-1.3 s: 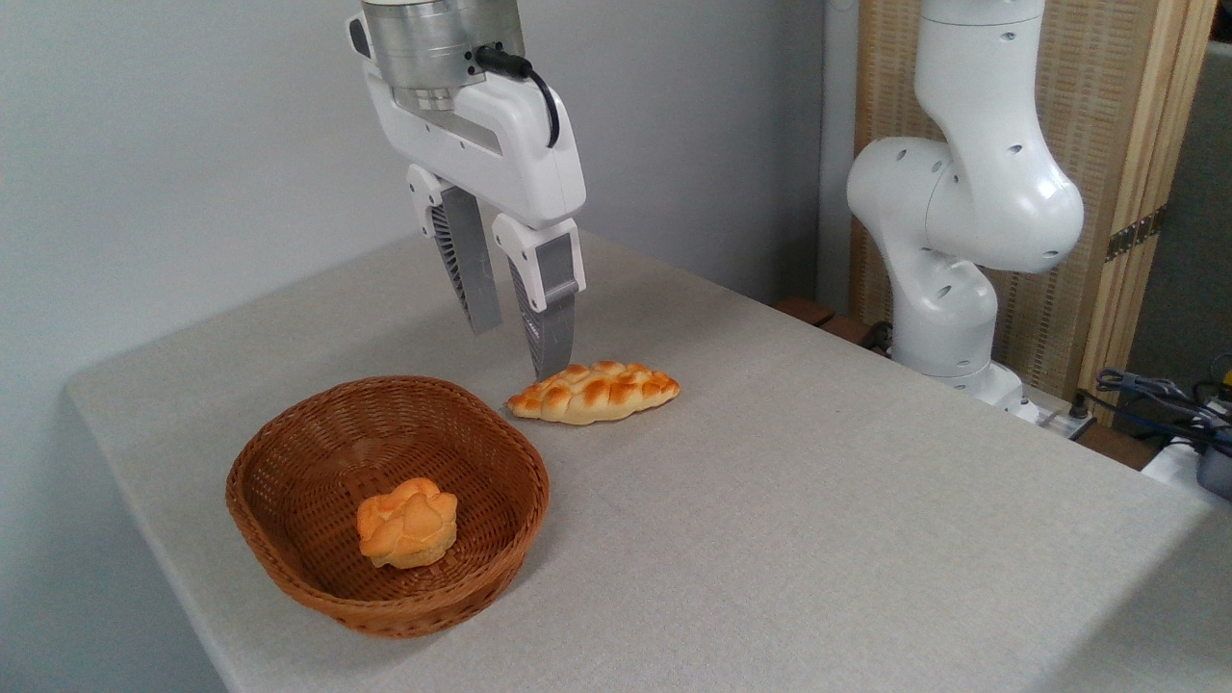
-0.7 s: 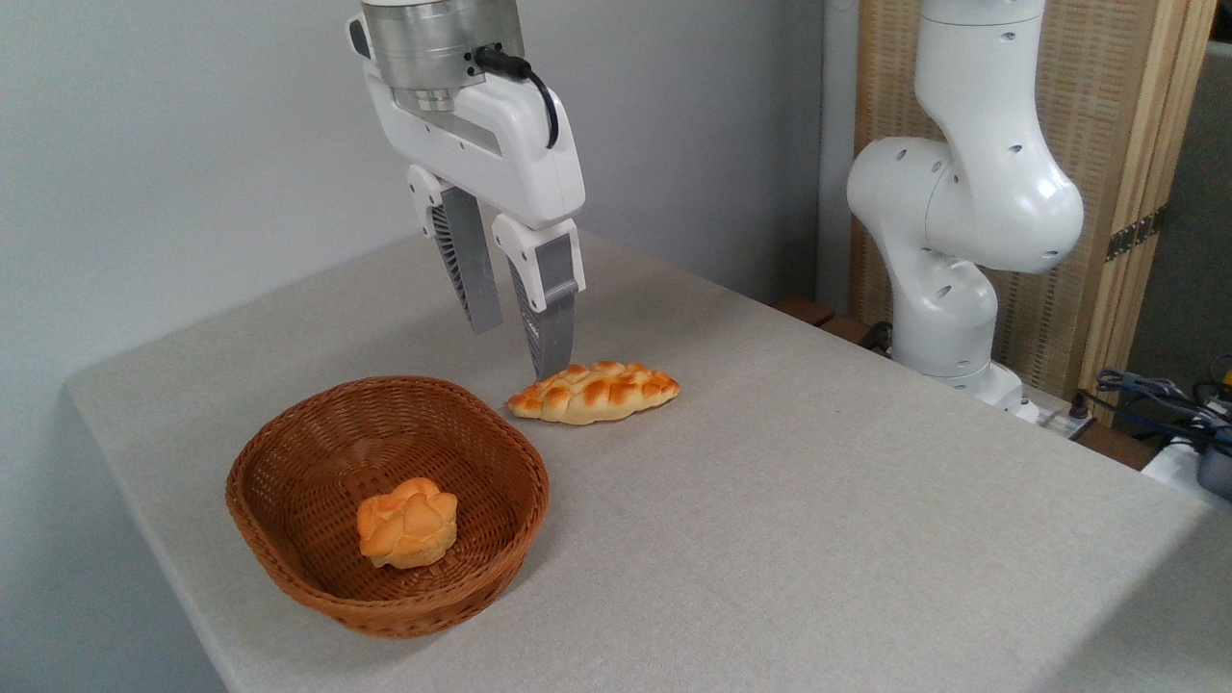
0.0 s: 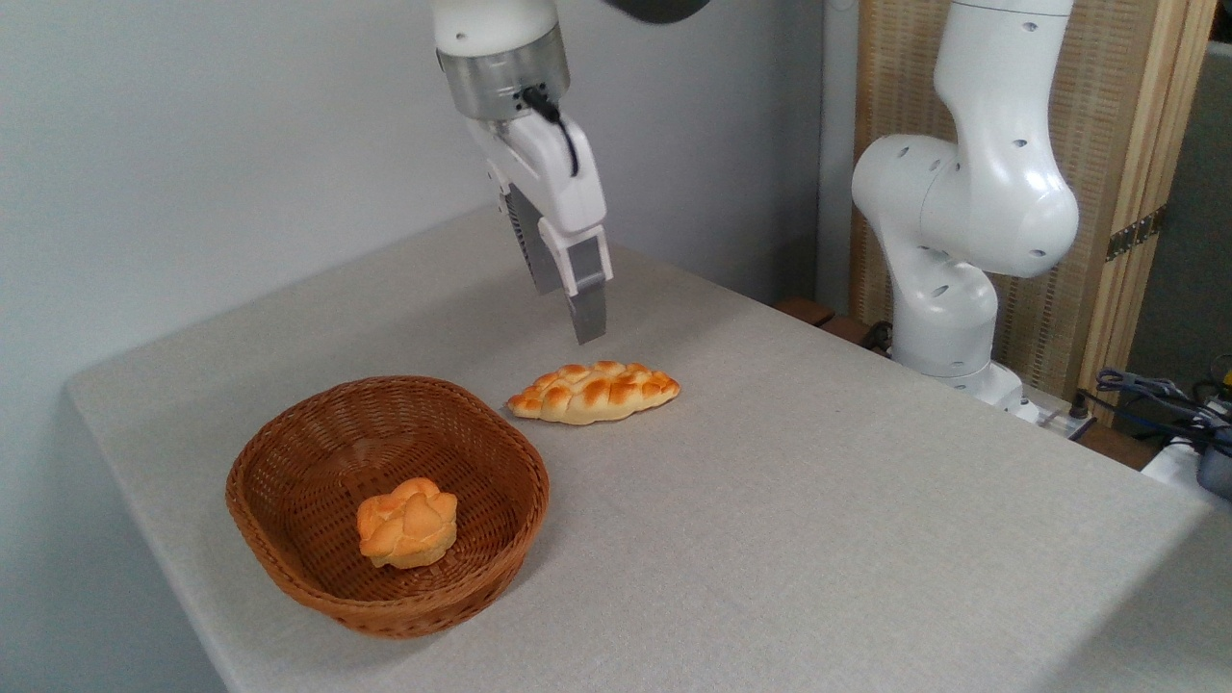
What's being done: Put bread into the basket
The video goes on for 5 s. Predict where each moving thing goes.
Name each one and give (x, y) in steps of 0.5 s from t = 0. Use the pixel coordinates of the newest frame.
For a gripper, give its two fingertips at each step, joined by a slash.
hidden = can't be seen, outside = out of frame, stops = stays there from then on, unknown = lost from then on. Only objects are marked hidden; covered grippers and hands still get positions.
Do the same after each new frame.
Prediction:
long braided bread loaf: (593, 393) (593, 393) (593, 393) (593, 393) (591, 380) (589, 368) (452, 363) (370, 404) (363, 435) (371, 462) (375, 477)
white gripper with gray fingers: (591, 339)/(547, 291) (594, 363)/(559, 321) (597, 388)/(572, 351) (601, 412)/(585, 381) (596, 394)/(583, 369) (591, 375)/(581, 356) (470, 372)/(452, 352) (398, 412)/(371, 387) (404, 412)/(370, 379) (433, 385)/(389, 344) (468, 363)/(414, 316)

